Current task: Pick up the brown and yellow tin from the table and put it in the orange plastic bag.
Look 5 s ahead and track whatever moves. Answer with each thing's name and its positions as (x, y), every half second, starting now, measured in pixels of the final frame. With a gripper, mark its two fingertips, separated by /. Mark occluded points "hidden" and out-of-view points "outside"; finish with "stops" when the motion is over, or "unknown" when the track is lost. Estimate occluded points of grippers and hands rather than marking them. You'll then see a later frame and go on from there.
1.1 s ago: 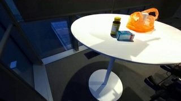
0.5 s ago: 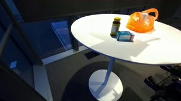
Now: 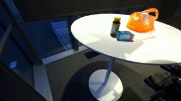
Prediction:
brown and yellow bottle: (115, 27) (115, 27) (115, 27) (115, 27) (115, 27) (115, 27) (115, 27) (115, 27) (115, 24) (123, 15) (135, 3)
black robot gripper: outside outside outside outside outside outside (119, 12)/(129, 10) (114, 19)/(122, 18) (114, 20)/(119, 18) outside outside

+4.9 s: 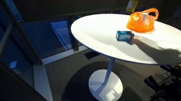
brown and yellow bottle: (133, 3) (146, 1) (155, 1) (156, 3) (157, 5) (153, 4) (150, 7) (147, 13) (144, 18) (143, 19) (142, 20)

